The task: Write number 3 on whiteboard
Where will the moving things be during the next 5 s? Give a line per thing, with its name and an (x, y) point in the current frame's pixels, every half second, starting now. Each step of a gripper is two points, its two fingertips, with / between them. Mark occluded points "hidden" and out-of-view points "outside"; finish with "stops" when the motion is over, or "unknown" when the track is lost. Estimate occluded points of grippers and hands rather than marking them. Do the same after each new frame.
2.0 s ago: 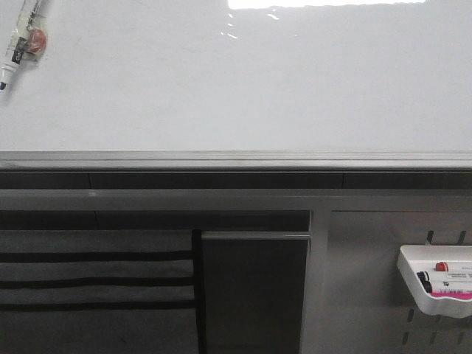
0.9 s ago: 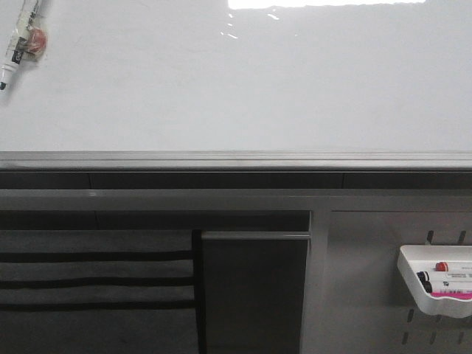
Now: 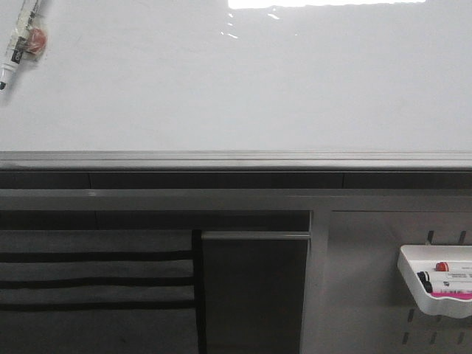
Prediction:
white marker with red magnet: (23, 39) (23, 39) (23, 39) (23, 39) (23, 39) (24, 39) (25, 39) (22, 32) (95, 58) (177, 77) (184, 74)
robot's left gripper: outside outside outside outside outside outside/(42, 80) (11, 57)/(42, 67) (6, 43)/(15, 45) (39, 118)/(41, 124) (133, 127)/(130, 134) (137, 122)/(135, 129)

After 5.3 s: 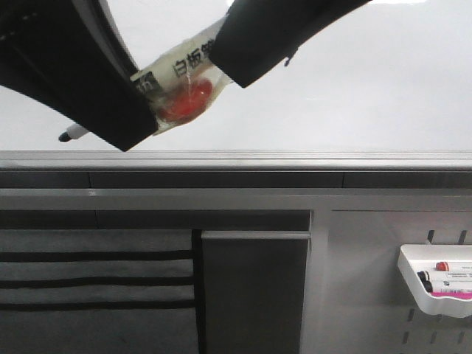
white marker with red magnet: (188, 72) (286, 42) (383, 13) (380, 3) (294, 1) (285, 17) (300, 55) (263, 48) hidden hidden (263, 10)
robot's left gripper: (138, 121)/(135, 129) (140, 77)/(134, 109) outside outside outside outside outside outside outside outside outside
robot's right gripper: outside outside outside outside outside outside (280, 11)/(290, 12) (249, 34)/(260, 35) outside outside outside

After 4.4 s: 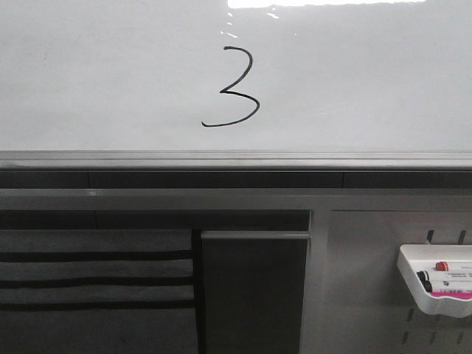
white marker with red magnet: hidden (263, 10) (261, 9) (259, 7) (256, 6) (254, 6) (251, 5) (103, 14) (6, 28) (3, 38) (5, 45)
robot's left gripper: outside outside (181, 6)/(191, 45) (219, 21)/(221, 51) (215, 37)/(215, 49) (214, 40)/(214, 51) (214, 41)/(214, 49) (63, 34)/(69, 37) outside (1, 82)/(11, 82) outside/(24, 84)

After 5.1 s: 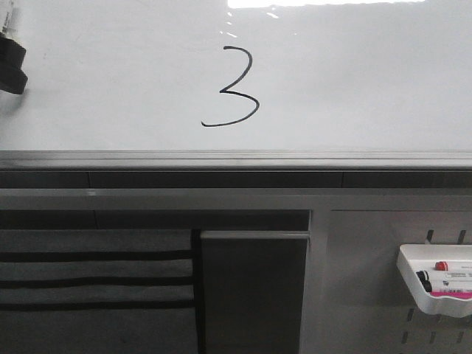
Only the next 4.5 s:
robot's left gripper: outside/(19, 81) outside outside outside outside outside outside outside stops

